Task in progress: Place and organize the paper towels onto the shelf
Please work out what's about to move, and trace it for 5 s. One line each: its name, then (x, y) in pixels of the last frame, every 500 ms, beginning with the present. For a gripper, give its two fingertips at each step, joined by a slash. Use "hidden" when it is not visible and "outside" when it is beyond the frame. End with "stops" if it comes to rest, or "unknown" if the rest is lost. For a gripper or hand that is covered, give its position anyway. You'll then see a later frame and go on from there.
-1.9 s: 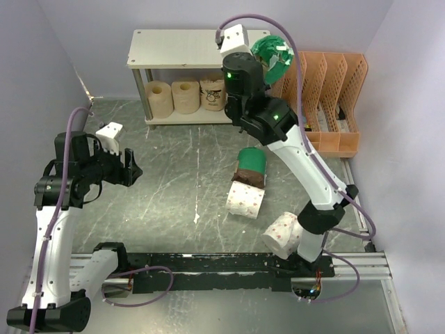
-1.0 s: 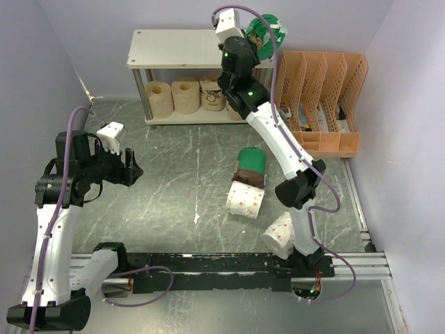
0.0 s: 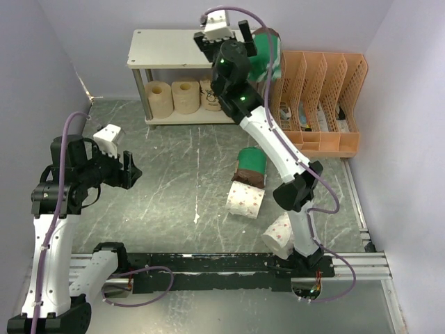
green wrapped roll with crumpled green end: (264, 56) (251, 137) (260, 139) (259, 139) (257, 139) (257, 139) (257, 139) (257, 139) (257, 139) (257, 139) hidden
green wrapped roll with brown top: (250, 168) (252, 170) (252, 170) (252, 170) (252, 170) (251, 166) (249, 163) (241, 167) (230, 170) (232, 166) (212, 170)
robot's right gripper: (219, 37)/(248, 30) (208, 76)/(239, 67) (244, 160)/(267, 157) (245, 170)/(265, 166) (246, 180)/(268, 173) (250, 178)/(267, 172) (252, 172)/(253, 172) (248, 169)/(249, 169) (235, 171)/(236, 171) (232, 151)/(232, 151) (225, 146)/(237, 147)

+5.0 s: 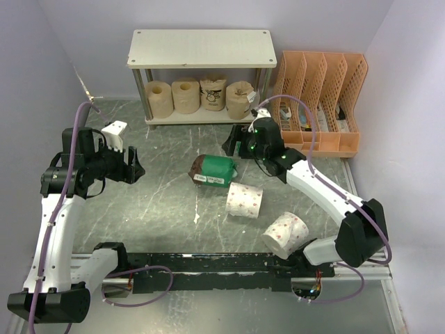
green wrapped roll with brown top: (213, 170) (212, 173) (212, 176) (212, 177) (214, 177) (210, 180) (197, 168) (199, 129) (222, 71) (244, 33) (251, 31)
robot's right gripper: (223, 146)/(241, 148) (218, 155)/(242, 151) (190, 165)/(210, 155) (194, 167)/(207, 161) (201, 166)/(202, 165) (218, 156)/(219, 156) (197, 163)/(197, 163) (197, 129)/(197, 129) (237, 53)/(237, 53) (263, 20)/(263, 21) (275, 23)/(274, 29)

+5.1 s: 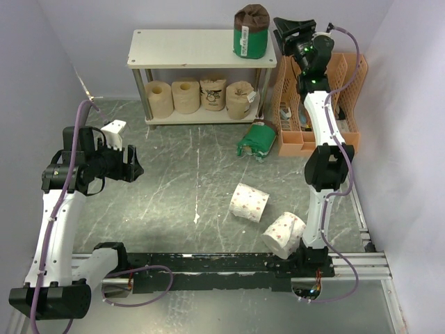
green wrapped roll with crumpled green end: (257, 139) (257, 139) (257, 139) (257, 139) (257, 139) (257, 139) (247, 141) (225, 146) (212, 142) (198, 148) (178, 135)
robot's right gripper: (276, 20)/(275, 30) (287, 13)/(293, 32) (251, 134)/(275, 132) (253, 157)/(275, 150) (255, 142)/(268, 137) (256, 142)/(265, 138) (260, 143)/(261, 143) (232, 128)/(233, 128) (220, 127)/(220, 127) (194, 147)/(194, 147) (181, 123)/(181, 123)

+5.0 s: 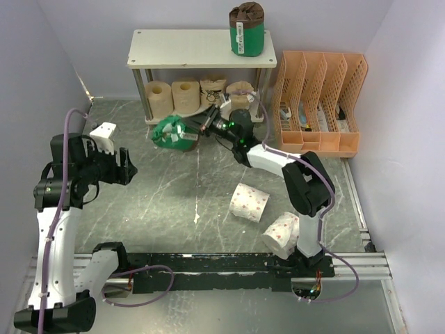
green wrapped roll with crumpled green end: (176, 134) (183, 83) (206, 46) (213, 38) stops
white floral paper roll: (249, 202) (249, 202) (249, 202) (249, 202) (249, 202) (249, 202) (249, 202) (249, 202) (249, 202) (246, 199) (207, 165)
robot's right gripper: (181, 120)/(181, 120) (192, 42)/(192, 42) (221, 21)/(221, 21) (232, 36)/(232, 36) (231, 16)/(232, 29) (209, 53)/(230, 64) (223, 169)/(250, 172) (214, 189)/(238, 186) (234, 194)/(251, 192) (244, 191)/(246, 190) (217, 157)/(220, 157)

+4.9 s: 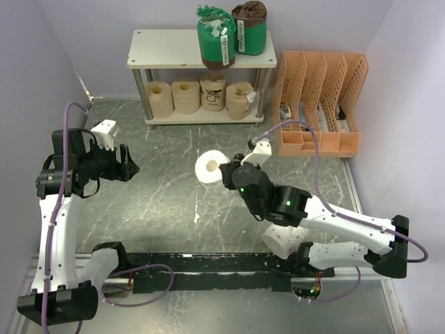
green wrapped roll with crumpled green end: (216, 38) (216, 38) (218, 35) (226, 31) (229, 30) stops
green wrapped roll with brown top: (249, 29) (249, 29) (249, 28) (255, 25) stops
white floral paper roll: (213, 172) (187, 83) (182, 42) (186, 37) stops
robot's left gripper: (121, 164)/(139, 168) (120, 164)/(138, 168) (118, 164)/(137, 168) (118, 164)/(137, 168) (119, 164)/(137, 168) (120, 164)/(138, 168) (159, 174)/(173, 187) (227, 200)/(224, 227) (266, 217)/(257, 240) (279, 228)/(271, 246) (278, 241)/(278, 241)
robot's right gripper: (224, 165)/(227, 165) (190, 54)/(193, 55) (190, 42)/(192, 44) (202, 30)/(205, 32) (182, 37)/(205, 46) (185, 178)/(215, 164) (230, 194)/(259, 184) (343, 122)/(364, 140) (319, 139)/(346, 153) (330, 144)/(355, 159) (343, 150)/(366, 167)

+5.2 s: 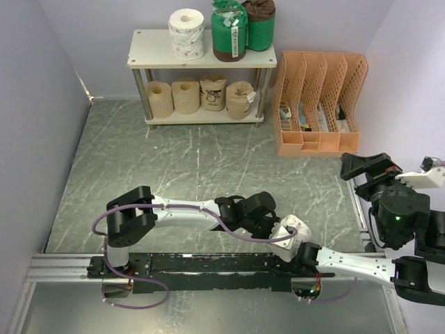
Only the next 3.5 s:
white floral paper roll: (289, 238) (265, 230) (259, 178) (225, 95) (160, 38) (151, 36) (146, 35) (143, 34)
robot's left gripper: (277, 240)/(277, 240) (259, 226)/(259, 226) (251, 176)/(251, 176) (213, 92)/(213, 92) (146, 42)/(146, 42) (138, 35)/(138, 35) (136, 44)/(137, 25) (129, 33)/(129, 8)
robot's right gripper: (346, 153)/(369, 170) (347, 155)/(368, 171) (337, 161)/(358, 176) (324, 165)/(345, 180) (320, 172)/(340, 186) (323, 177)/(341, 191) (317, 175)/(337, 190) (310, 171)/(329, 188)

